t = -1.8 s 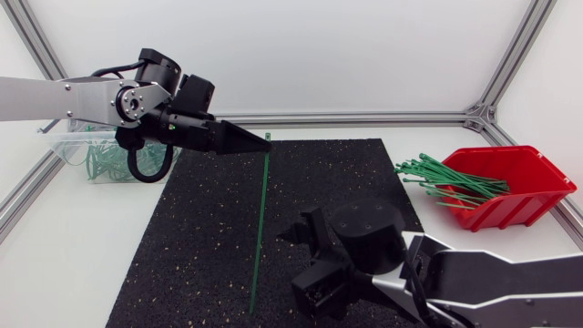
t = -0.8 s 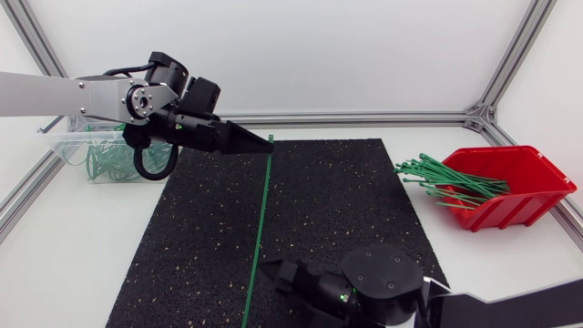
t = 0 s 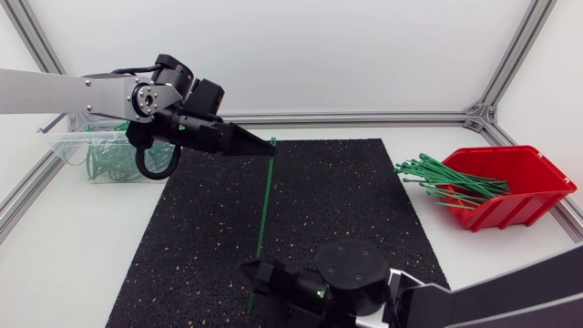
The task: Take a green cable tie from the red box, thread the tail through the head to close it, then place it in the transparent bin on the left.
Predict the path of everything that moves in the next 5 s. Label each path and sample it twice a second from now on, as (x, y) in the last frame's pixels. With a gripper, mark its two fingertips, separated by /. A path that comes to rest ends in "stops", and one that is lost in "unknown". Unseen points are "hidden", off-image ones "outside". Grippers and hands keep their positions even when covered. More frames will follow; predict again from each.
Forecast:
robot's right gripper: (264, 278)/(236, 265) (251, 287)/(232, 281) (241, 289)/(235, 287) (245, 291)/(243, 290) (252, 293)/(245, 291) (253, 292)/(247, 290) (252, 288)/(249, 287) (254, 288)/(248, 286) (255, 278)/(249, 275) (255, 284)/(251, 283) (253, 283)/(252, 283)

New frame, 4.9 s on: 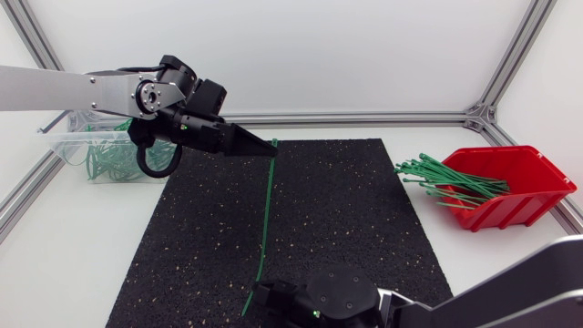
green cable tie: (264, 228) (269, 212) (271, 202) (275, 206) (275, 219) (276, 229) (276, 240) (287, 221) (292, 209) (291, 189) (293, 179)
robot's left gripper: (278, 155)/(278, 155) (277, 151)/(277, 151) (269, 141)/(269, 141) (271, 154)/(271, 154) (277, 161)/(277, 161) (275, 162)/(275, 162) (273, 185)/(273, 185) (278, 171)/(278, 171) (280, 169)/(280, 169) (282, 157)/(282, 157) (283, 138)/(283, 138)
robot's right gripper: (253, 286)/(252, 286) (253, 245)/(253, 245) (257, 263)/(257, 263) (274, 269)/(274, 269) (271, 273)/(271, 273) (268, 284)/(268, 284) (269, 273)/(269, 273) (281, 235)/(281, 235) (281, 203)/(281, 203) (274, 179)/(274, 179) (273, 177)/(273, 177)

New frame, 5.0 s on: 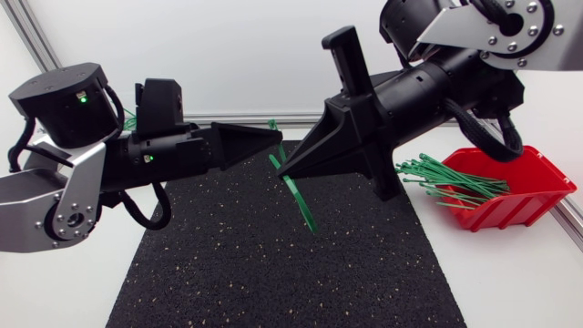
green cable tie: (293, 179) (294, 184) (302, 190) (305, 193) (303, 192) (302, 191) (302, 189) stops
robot's left gripper: (283, 138)/(283, 138) (281, 152)/(281, 152) (292, 163)/(292, 163) (294, 163)/(294, 163) (294, 162)/(294, 162) (293, 159)/(293, 159) (293, 159)/(293, 159) stops
robot's right gripper: (273, 177)/(273, 177) (280, 164)/(280, 164) (290, 168)/(290, 168) (288, 168)/(288, 168) (284, 168)/(284, 168) (283, 167)/(283, 167) (284, 163)/(284, 163) (285, 162)/(285, 162) (285, 163)/(285, 163) (283, 163)/(283, 163) (285, 156)/(285, 156)

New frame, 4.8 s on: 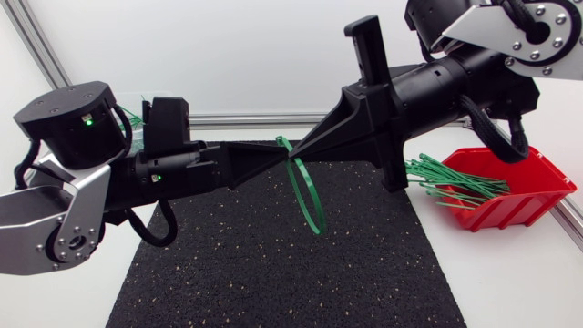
robot's right gripper: (285, 158)/(285, 158) (280, 159)/(280, 159) (279, 161)/(279, 161) (279, 162)/(279, 162) (282, 158)/(282, 158) (282, 160)/(282, 160) (282, 160)/(282, 160) (283, 161)/(283, 161) (283, 161)/(283, 161) (282, 160)/(282, 160) (269, 165)/(269, 165)

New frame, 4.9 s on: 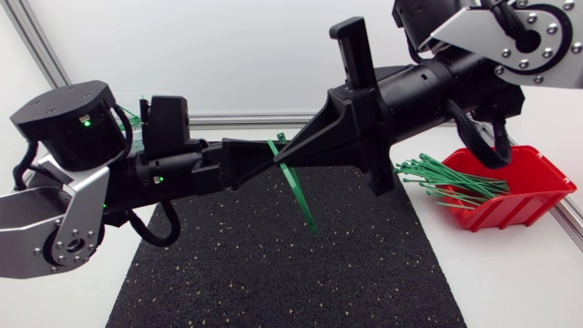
robot's right gripper: (271, 163)/(271, 163) (284, 159)/(284, 159) (293, 170)/(293, 170) (279, 162)/(279, 162) (278, 161)/(278, 161) (277, 158)/(277, 158) (280, 147)/(280, 147) (278, 149)/(278, 149) (275, 147)/(275, 147) (278, 152)/(278, 152) (278, 152)/(278, 152)

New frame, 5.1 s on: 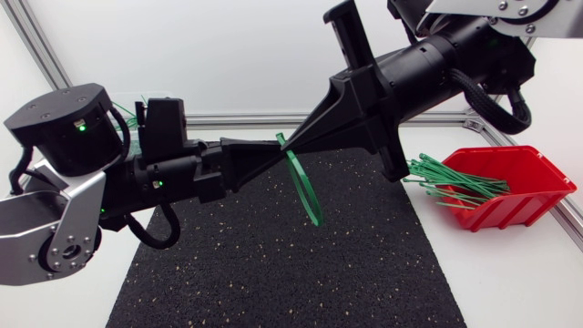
green cable tie: (300, 180) (300, 180) (300, 180) (299, 179) (298, 178) (296, 179) (296, 179) (295, 178) (294, 178) (289, 178) (288, 177)
robot's left gripper: (292, 151)/(292, 151) (289, 148)/(289, 148) (289, 149)/(289, 149) (287, 148)/(287, 148) (287, 148)/(287, 148) (287, 148)/(287, 148) (288, 149)/(288, 149) (288, 147)/(288, 147) (288, 147)/(288, 147) (287, 155)/(287, 155) (278, 144)/(278, 144)
robot's right gripper: (278, 152)/(278, 152) (280, 151)/(280, 151) (279, 152)/(279, 152) (280, 154)/(280, 154) (276, 154)/(276, 154) (275, 155)/(275, 155) (275, 155)/(275, 155) (274, 154)/(274, 154) (273, 155)/(273, 155) (253, 154)/(253, 154) (273, 159)/(273, 159)

